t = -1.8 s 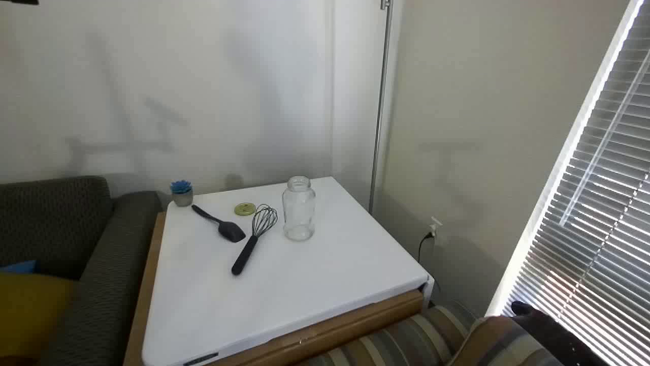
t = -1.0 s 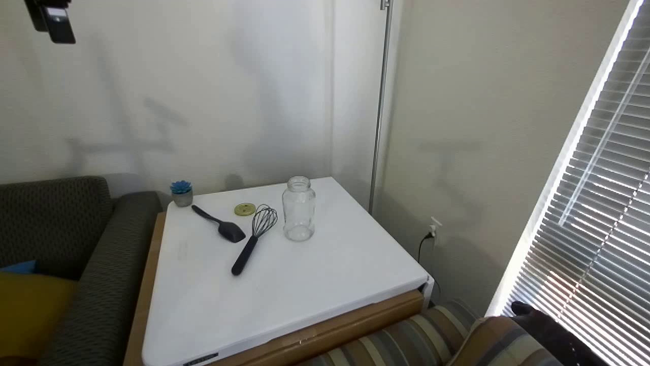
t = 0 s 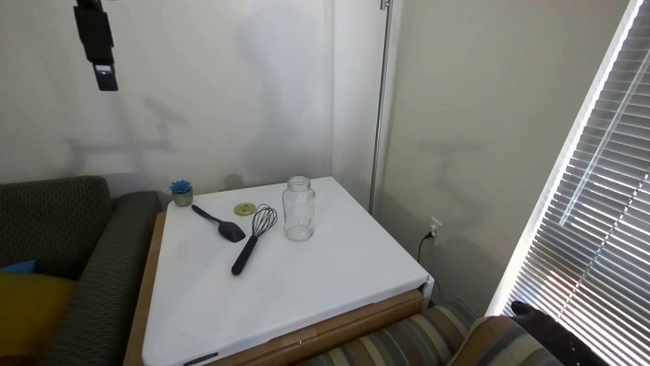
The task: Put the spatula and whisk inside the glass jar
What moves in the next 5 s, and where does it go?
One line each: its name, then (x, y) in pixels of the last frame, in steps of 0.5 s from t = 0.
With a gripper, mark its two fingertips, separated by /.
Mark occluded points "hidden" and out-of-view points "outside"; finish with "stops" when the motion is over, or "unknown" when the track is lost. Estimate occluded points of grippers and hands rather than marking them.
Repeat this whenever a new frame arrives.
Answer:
gripper: (113, 87)/(109, 71) (146, 125)/(160, 107) (145, 132)/(160, 115) (135, 166)/(149, 150) (140, 197)/(163, 180) (151, 190)/(178, 172) (158, 202)/(192, 182) (158, 215)/(192, 195) (158, 220)/(195, 202) (167, 223)/(202, 207) (188, 223)/(218, 205)

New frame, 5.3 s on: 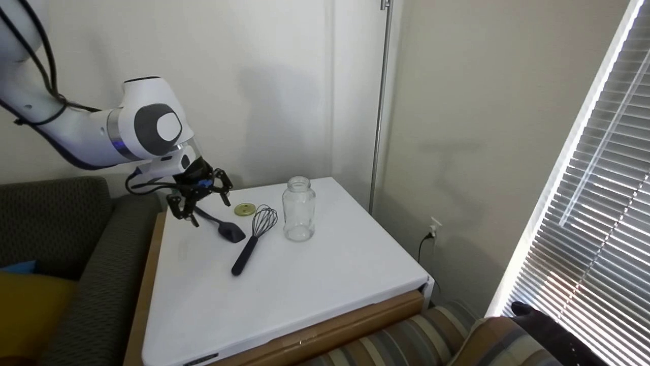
gripper: (198, 223)/(226, 204) (211, 222)/(237, 203) (194, 219)/(219, 199) (198, 228)/(221, 208) (220, 226)/(241, 206) (227, 237)/(252, 218) (224, 236)/(251, 221) (221, 229)/(248, 213) (216, 216)/(241, 198) (204, 224)/(230, 204) (202, 233)/(228, 212)

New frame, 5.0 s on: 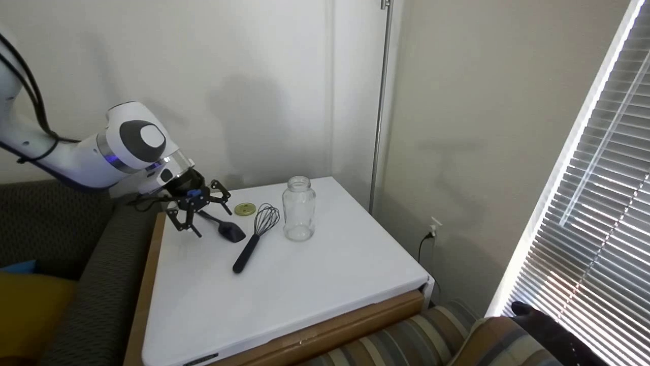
black spatula: (220, 225) (220, 225) (220, 225) (220, 225) (220, 225) (220, 225) (220, 225) (224, 223) (225, 221) (233, 218) (238, 217)
gripper: (202, 233)/(228, 212) (204, 238)/(231, 219) (212, 236)/(238, 216) (213, 235)/(238, 215) (210, 232)/(236, 213) (211, 233)/(236, 214) (213, 233)/(239, 214) (220, 232)/(240, 217) (226, 227)/(237, 219) (233, 223)/(240, 217) (237, 220)/(241, 216)

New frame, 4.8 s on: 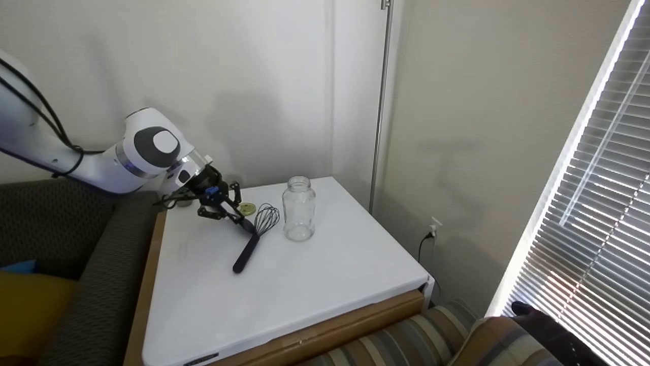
black spatula: (238, 217) (239, 217) (241, 217) (240, 218) (243, 220) (257, 218) (258, 208) (251, 199) (249, 189) (259, 163) (277, 138)
gripper: (236, 220)/(241, 216) (238, 219)/(242, 215) (242, 215)/(244, 213) (242, 214)/(243, 213) (245, 215)/(246, 214) (258, 212)/(259, 211) (264, 203)/(266, 202) (251, 193)/(252, 192) (251, 184)/(252, 184) (257, 162)/(259, 161) (276, 126)/(277, 125)

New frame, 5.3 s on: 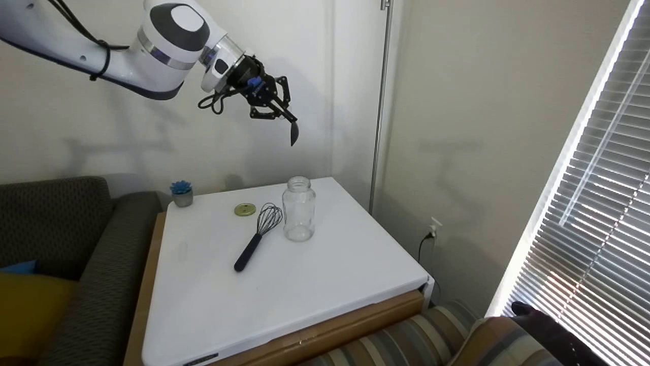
black spatula: (292, 127) (291, 130) (283, 129) (280, 124) (276, 109) (274, 102) (274, 124) (268, 133) (266, 140) (275, 141) (286, 139)
gripper: (293, 119)/(294, 118) (295, 125)/(296, 124) (284, 119)/(285, 118) (282, 121)/(284, 120) (279, 93)/(281, 92) (276, 82)/(278, 81) (280, 116)/(281, 115) (273, 121)/(275, 120) (271, 131)/(273, 131) (274, 131)/(276, 130) (290, 126)/(291, 125)

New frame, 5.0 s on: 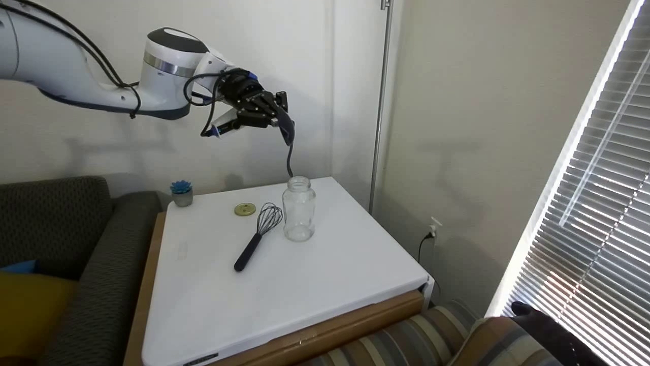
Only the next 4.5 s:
black spatula: (286, 139) (297, 139) (299, 141) (300, 149) (298, 157) (298, 164) (299, 168) (300, 173) (301, 176) (299, 181)
gripper: (290, 126)/(291, 125) (297, 125)/(299, 124) (300, 122)/(301, 122) (300, 134)/(301, 133) (299, 144)/(300, 143) (298, 149)/(299, 149) (300, 153)/(301, 152) (301, 156)/(301, 156) (302, 160)/(302, 159) (300, 164)/(300, 163)

